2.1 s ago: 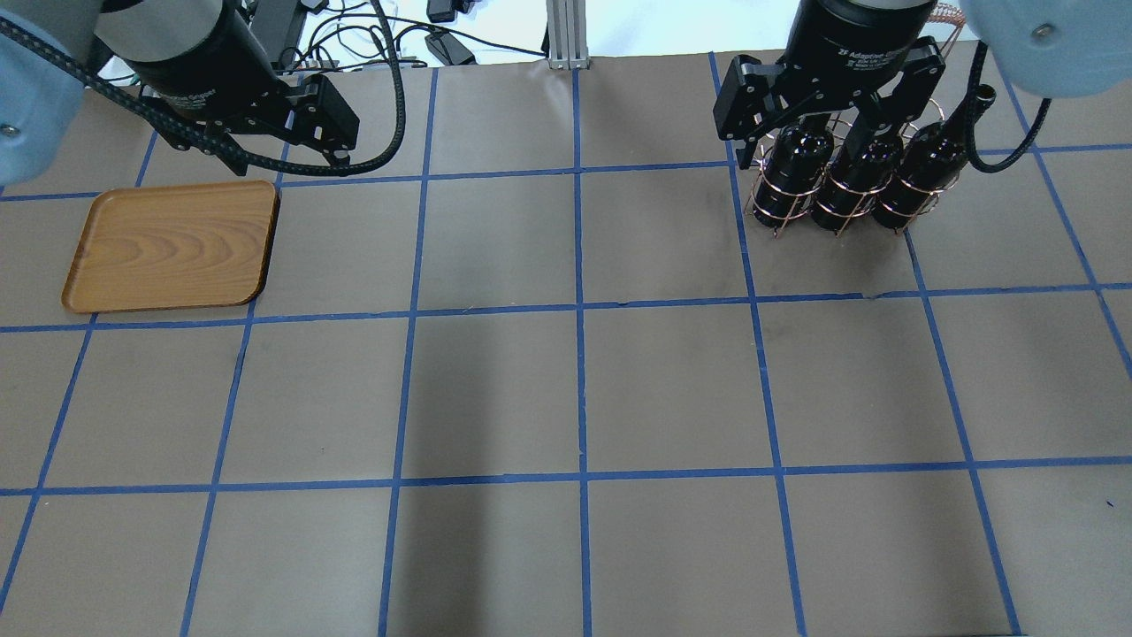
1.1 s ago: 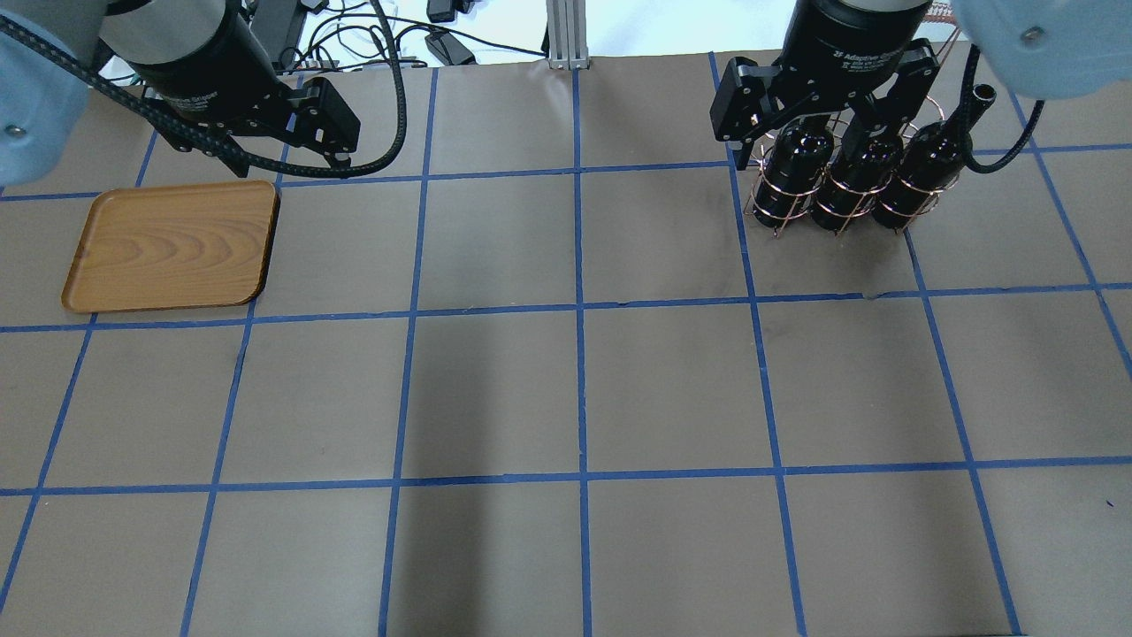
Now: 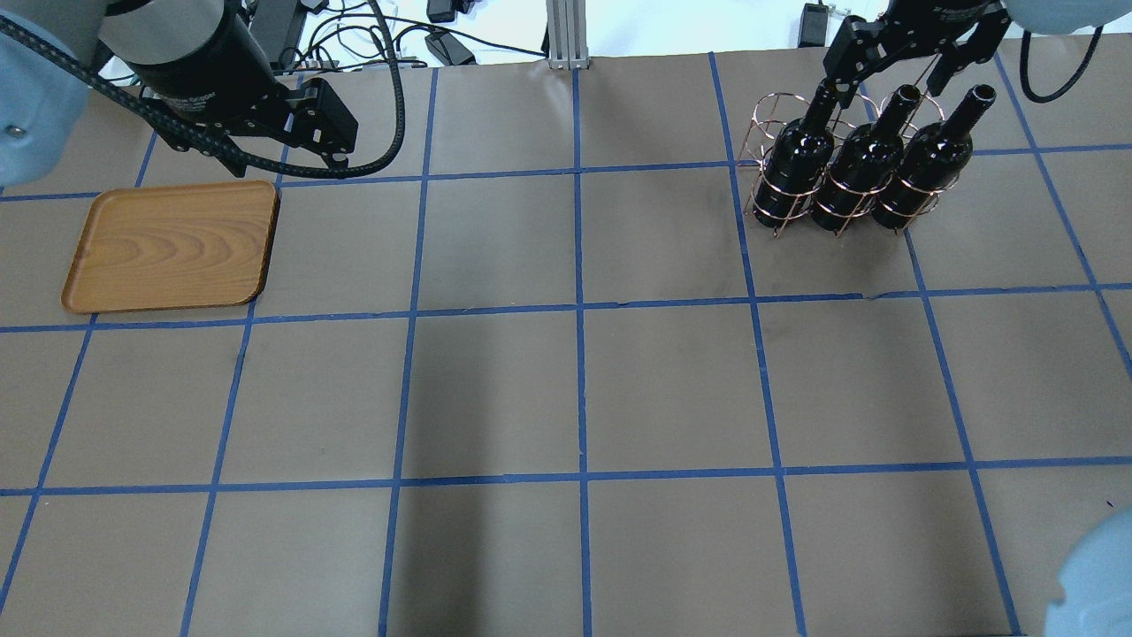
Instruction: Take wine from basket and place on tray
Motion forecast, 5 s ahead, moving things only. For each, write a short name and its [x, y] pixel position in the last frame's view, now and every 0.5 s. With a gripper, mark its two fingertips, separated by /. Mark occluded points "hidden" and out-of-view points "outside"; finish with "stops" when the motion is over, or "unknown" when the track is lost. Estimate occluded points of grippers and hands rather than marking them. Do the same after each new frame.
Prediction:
dark wine bottle: [863, 165] [863, 165] [863, 165] [864, 164] [869, 156] [896, 137] [917, 177] [858, 279] [731, 336] [653, 347] [594, 352]
robot's left gripper: [248, 169]/[341, 170] [249, 170]/[342, 170] [249, 170]/[342, 171] [251, 171]/[343, 172] [251, 172]/[343, 172] [250, 172]/[342, 172] [230, 170]/[322, 168] [175, 173]/[267, 164] [148, 175]/[240, 161] [98, 175]/[189, 162] [54, 172]/[144, 166]
robot's right gripper: [857, 95]/[942, 82] [873, 93]/[951, 81] [862, 107]/[936, 98] [880, 114]/[918, 109] [895, 105]/[921, 101] [939, 58]/[971, 53] [956, 108]/[992, 104] [852, 243]/[888, 242] [725, 295]/[758, 294] [635, 312]/[666, 311] [555, 314]/[585, 313]

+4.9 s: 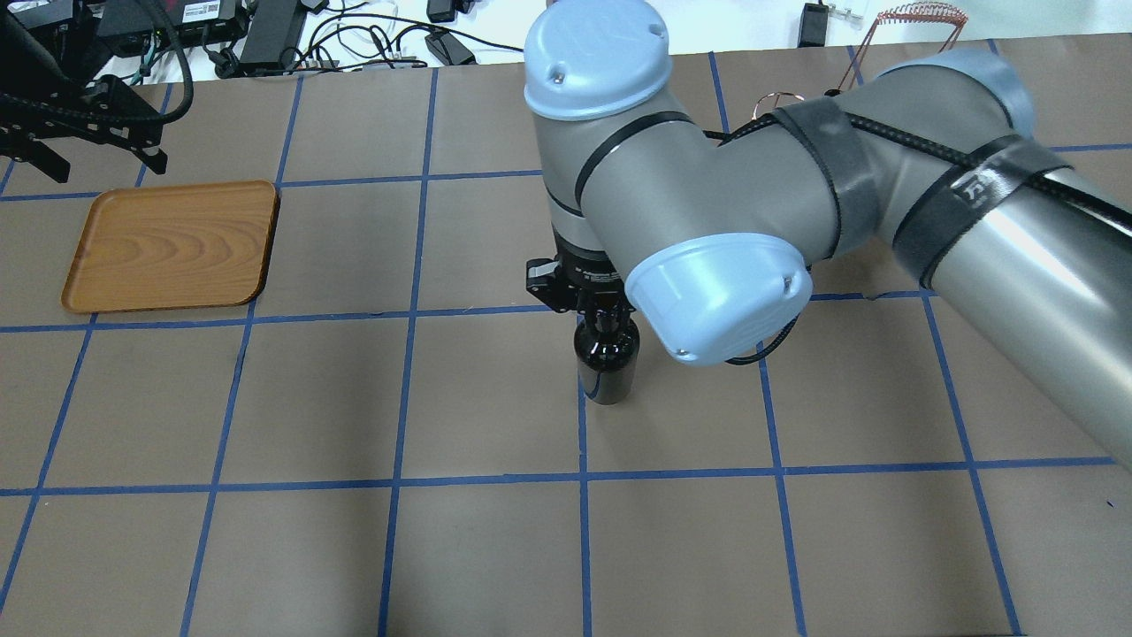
dark wine bottle: [605, 352] [556, 351] [551, 356] stops
robot's left gripper: [60, 174]/[151, 167] [45, 168]/[136, 165] [20, 167]/[111, 165] [24, 170]/[114, 168] [37, 172]/[127, 169] [134, 173]/[220, 175] [254, 174]/[336, 184] [377, 213]/[462, 223] [454, 270]/[539, 282] [488, 306]/[569, 323] [514, 318]/[590, 337]
robot's right gripper: [574, 316]/[605, 316] [531, 319]/[561, 318] [534, 327]/[563, 326] [533, 326]/[564, 325] [506, 313]/[587, 308] [582, 243]/[671, 238] [767, 165]/[862, 153] [814, 115]/[920, 106] [780, 139]/[888, 133] [768, 147]/[875, 139] [768, 135]/[876, 128]

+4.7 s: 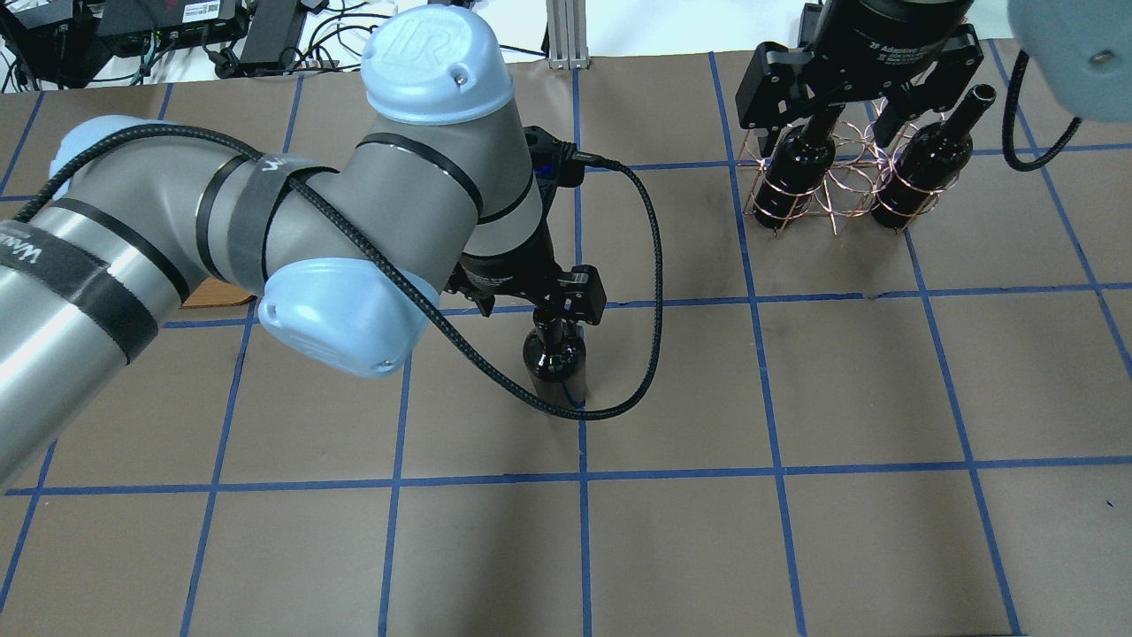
dark wine bottle: [555, 361] [555, 361] [557, 362] [559, 363] [557, 363] [555, 362] [554, 361] [452, 305] [332, 239] [217, 177] [177, 180]
robot's left gripper: [500, 310]/[579, 328] [524, 327]/[594, 346] [540, 343]/[571, 352] [547, 341]/[547, 341] [514, 332]/[566, 347] [512, 311]/[586, 332] [529, 323]/[565, 334] [510, 296]/[537, 302] [355, 172]/[383, 177] [150, 122]/[176, 127] [66, 117]/[90, 122]
robot's right gripper: [768, 145]/[876, 137] [766, 124]/[874, 117] stops

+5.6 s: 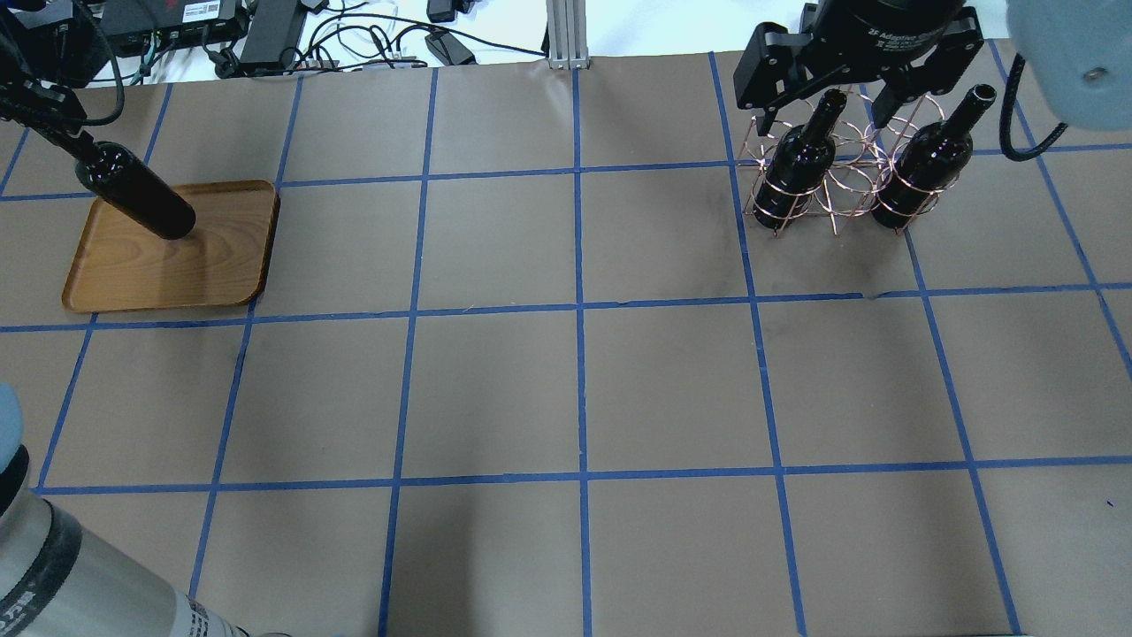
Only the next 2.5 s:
robot's left gripper: [60, 138]/[82, 143] [65, 146]/[88, 149] [61, 148]/[94, 152] [23, 134]/[91, 144] [43, 121]/[122, 127] [125, 123]/[214, 124]

